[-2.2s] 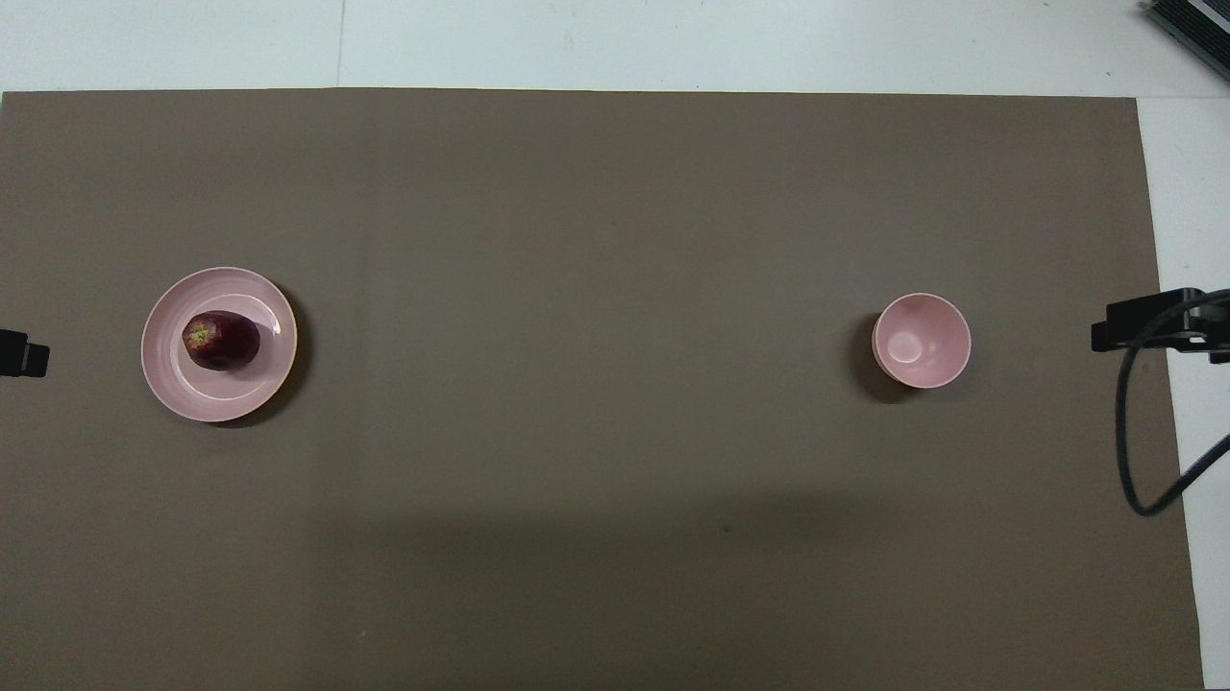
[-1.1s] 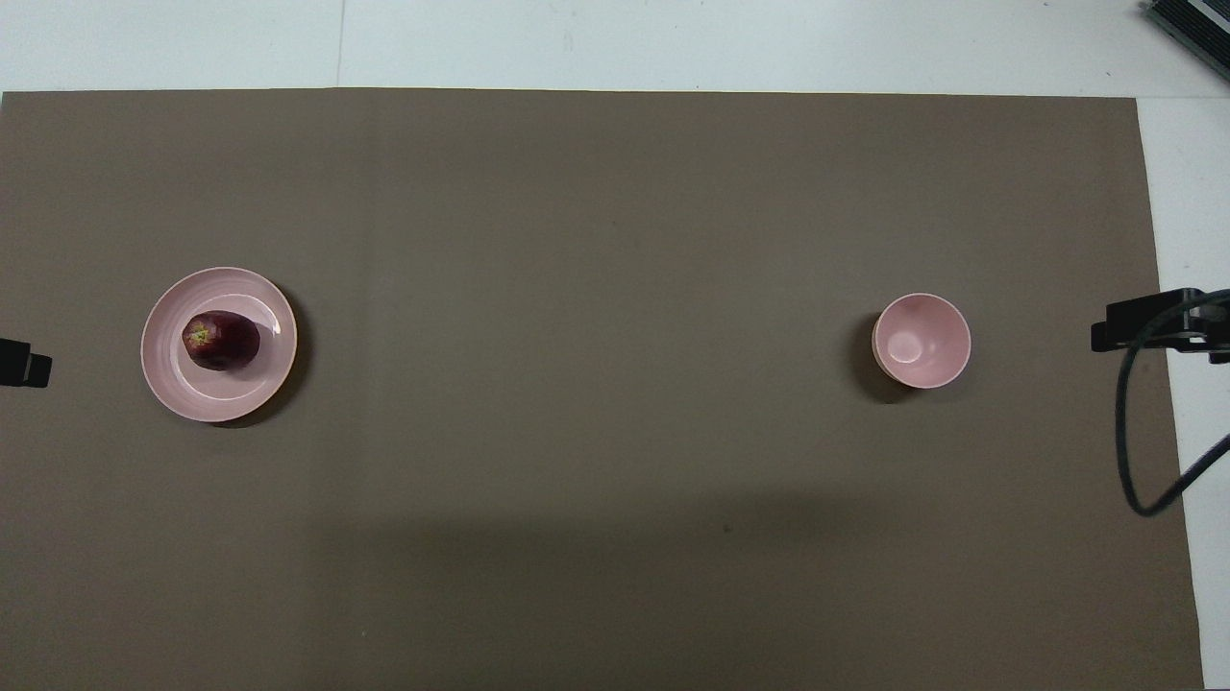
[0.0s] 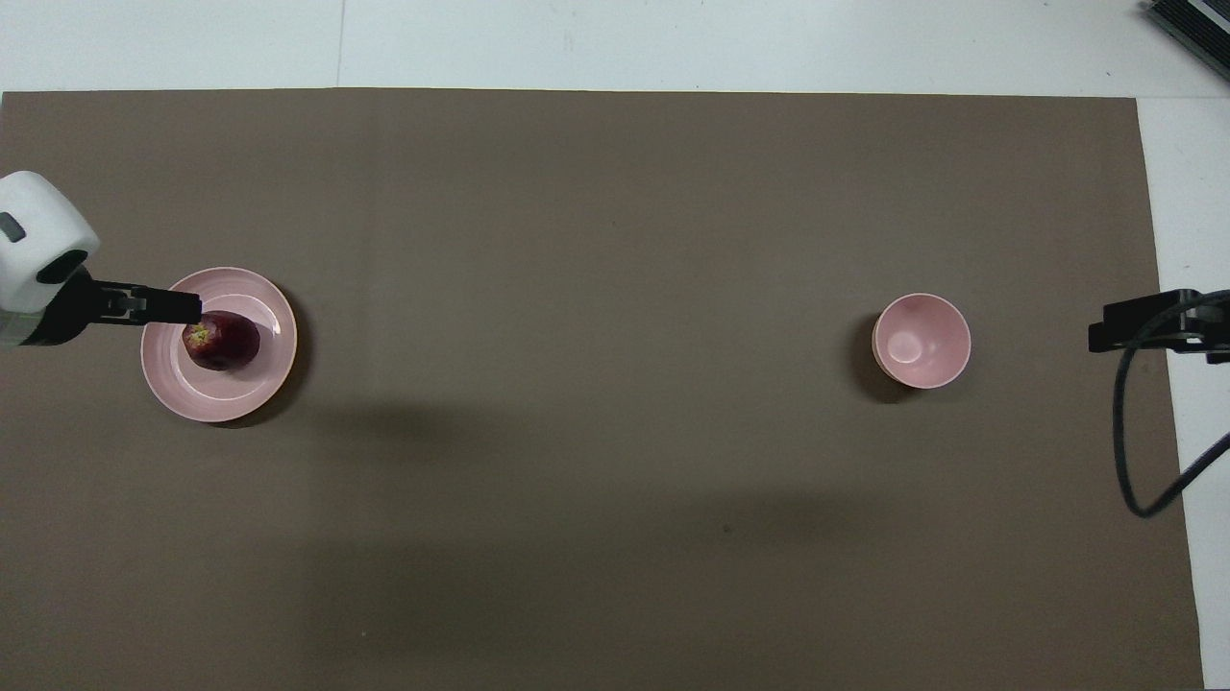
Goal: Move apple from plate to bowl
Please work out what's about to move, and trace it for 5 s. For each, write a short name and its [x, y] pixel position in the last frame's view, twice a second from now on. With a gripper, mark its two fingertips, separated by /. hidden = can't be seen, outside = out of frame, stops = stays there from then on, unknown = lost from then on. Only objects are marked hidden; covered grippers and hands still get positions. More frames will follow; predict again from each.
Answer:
dark red apple: [221, 340] [221, 340] [222, 340] [226, 344] [225, 346] [278, 338] [374, 319] [465, 304] [544, 301] [593, 301] [603, 301]
robot's left gripper: [189, 309]/[96, 304] [232, 322]/[158, 313] [247, 322]/[178, 314] [245, 329]/[198, 323] [240, 339]/[195, 332] [281, 317]/[239, 311] [384, 299]/[349, 300] [483, 270]/[449, 280] [546, 274]/[511, 284] [609, 272]/[569, 283] [613, 269]/[573, 281]
robot's right gripper: [1208, 350]/[1098, 339] [1112, 328]/[1009, 325] [1059, 344]/[964, 342] [1022, 361]/[932, 358] [963, 377]/[879, 363] [853, 384]/[775, 343] [742, 384]/[691, 307] [667, 352]/[650, 258] [618, 337]/[616, 245] [601, 344]/[599, 252] [594, 339]/[592, 265]

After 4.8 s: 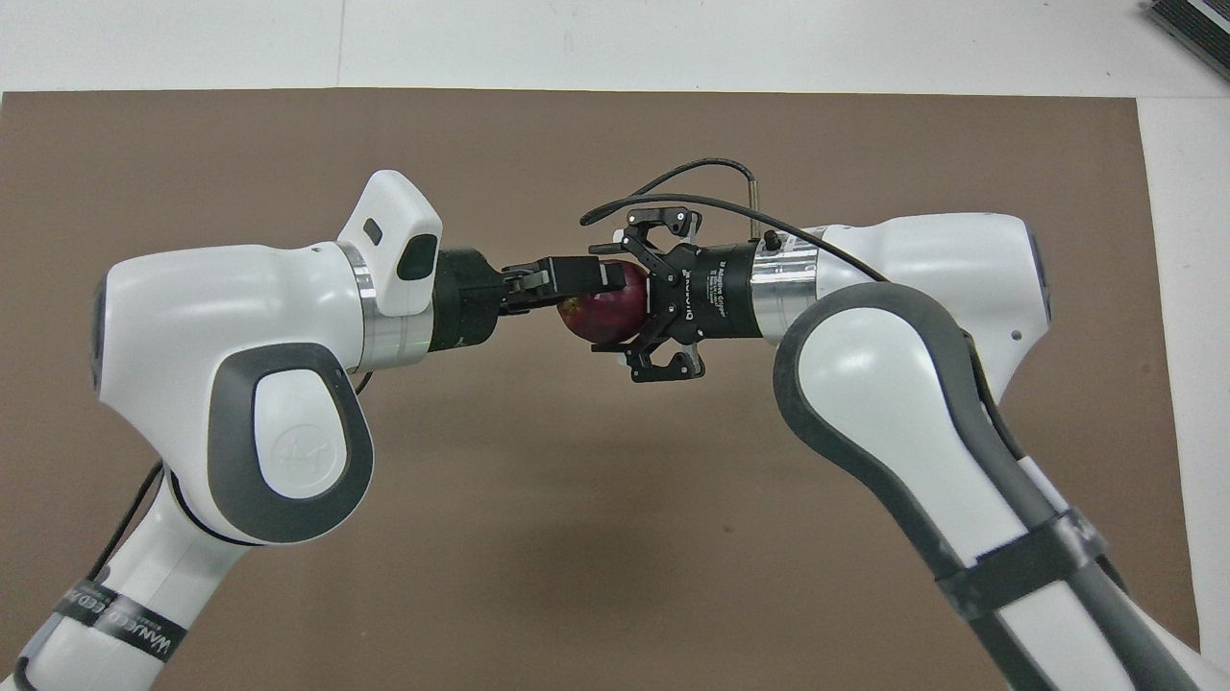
dark red apple: [603, 301] [625, 308] [681, 326] [782, 337] [902, 343] [943, 346] [933, 343] [925, 341] [918, 340] stops
robot's left gripper: [614, 270]/[574, 283] [613, 263]/[558, 284] [557, 244]/[495, 264] [440, 293]/[362, 283] [382, 342]/[300, 327] [348, 345]/[261, 328] [237, 322]/[128, 307] [178, 316]/[59, 306] [111, 309]/outside stops
robot's right gripper: [598, 344]/[595, 256] [596, 340]/[593, 266] [637, 351]/[624, 282] [787, 360]/[739, 321] [944, 330]/[885, 323] [954, 341]/[900, 335] [952, 332]/[901, 324] [945, 332]/[894, 324] [940, 336]/[891, 328] [951, 334]/[886, 323] [972, 318]/[902, 306]

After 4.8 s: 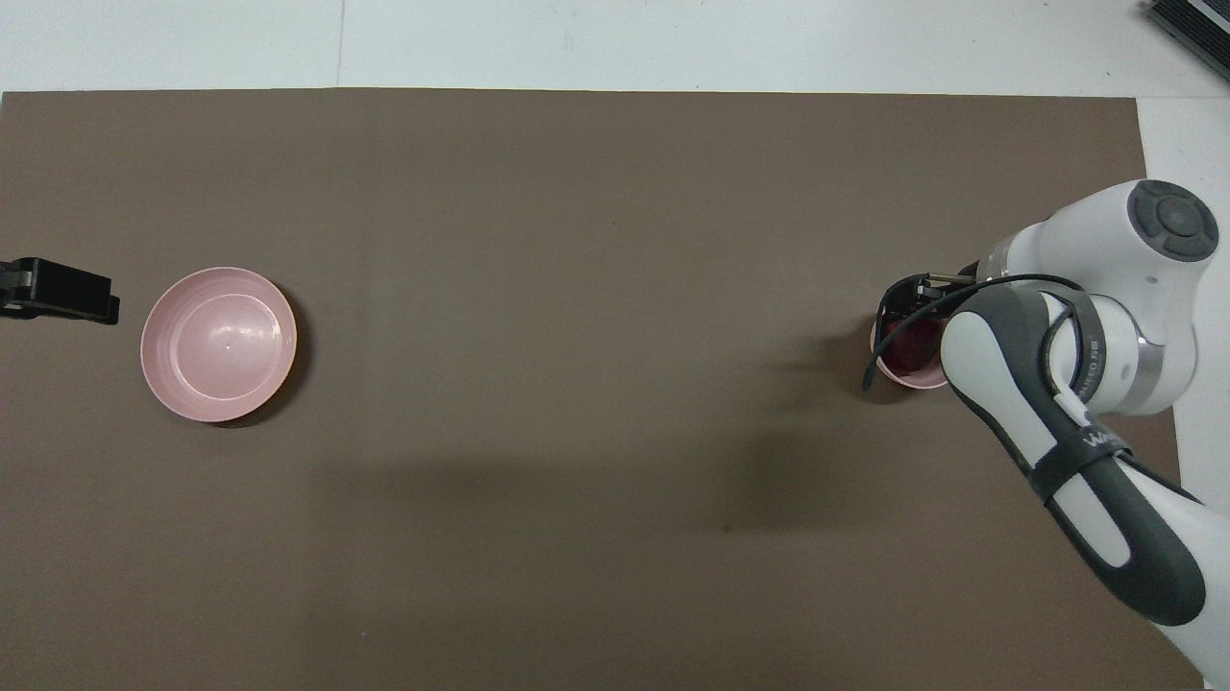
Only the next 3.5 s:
robot's right gripper: [959, 324]/[892, 313] [1044, 313]/[960, 304] [1133, 345]/[1029, 338] outside/[1121, 363] outside/[1127, 371] outside/[1121, 376] stops

